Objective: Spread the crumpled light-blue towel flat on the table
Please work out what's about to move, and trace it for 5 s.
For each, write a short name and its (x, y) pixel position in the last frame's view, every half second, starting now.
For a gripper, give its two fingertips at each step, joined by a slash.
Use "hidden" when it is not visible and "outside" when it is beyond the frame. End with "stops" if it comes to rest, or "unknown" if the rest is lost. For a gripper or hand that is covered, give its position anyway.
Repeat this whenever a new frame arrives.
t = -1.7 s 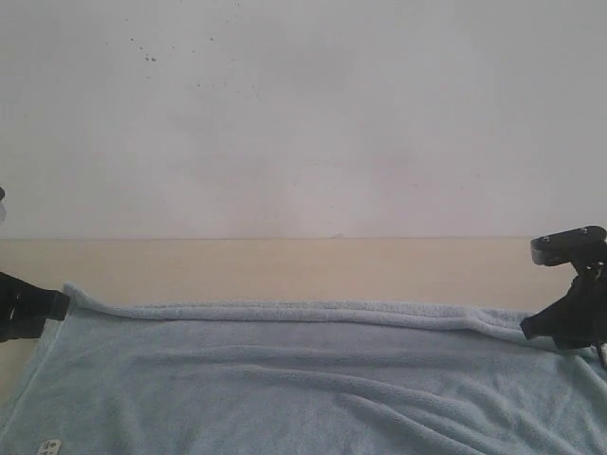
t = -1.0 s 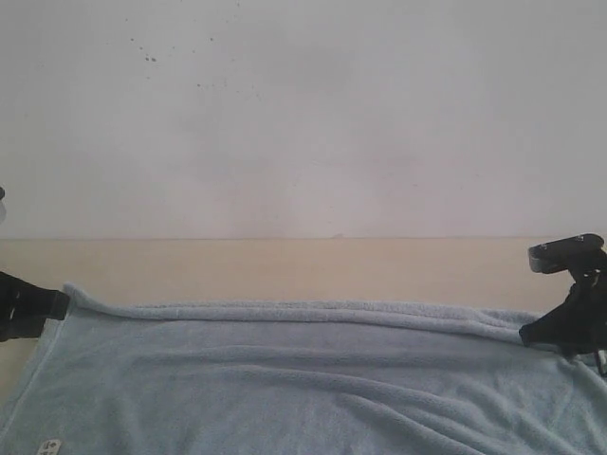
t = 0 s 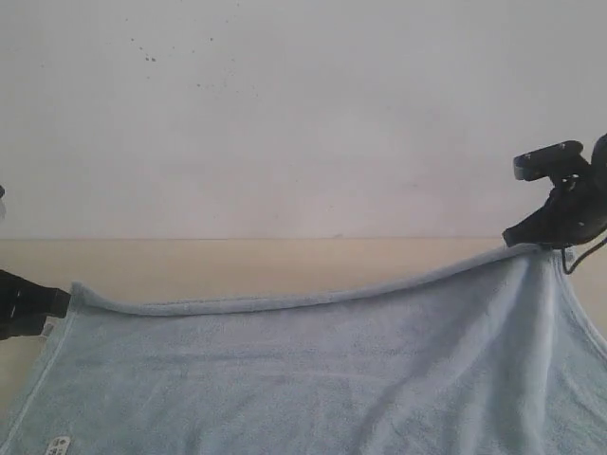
light-blue towel: (330, 369) (327, 371) (326, 372) (326, 372) (326, 372) (326, 372) (321, 377) (321, 385) stops
left gripper: (69, 297)/(64, 315) (69, 297)/(64, 315) (74, 306)/(64, 326) (75, 307)/(66, 332) (59, 300)/(55, 320) (51, 300)/(47, 317) (51, 300)/(47, 317) (65, 288)/(60, 306) (100, 260)/(92, 281) (121, 262)/(106, 285) (134, 274)/(110, 299)
right gripper: (506, 238)/(541, 246) (489, 208)/(516, 230) (487, 230)/(506, 261) (512, 294)/(533, 325) (553, 363)/(589, 386) (558, 401)/(604, 419) (586, 453)/(605, 453) outside (543, 304)/(581, 331) (537, 307)/(574, 331) (530, 309)/(566, 330)

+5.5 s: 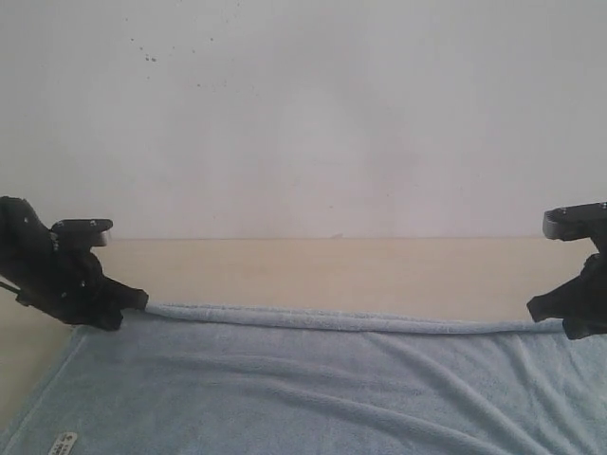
left gripper: (146, 300)/(120, 322) (175, 279)/(149, 294) (153, 257)/(123, 274) (106, 264)/(75, 282) (42, 358)/(26, 378) (34, 428)/(23, 448) outside outside outside outside outside
right gripper: (530, 310)/(566, 331) (530, 311)/(566, 331) (531, 309)/(567, 331) (552, 314)/(587, 336) (588, 358)/(605, 380) (598, 385)/(605, 408) (599, 379)/(605, 402) (599, 377)/(605, 399) (599, 376)/(605, 399) outside outside

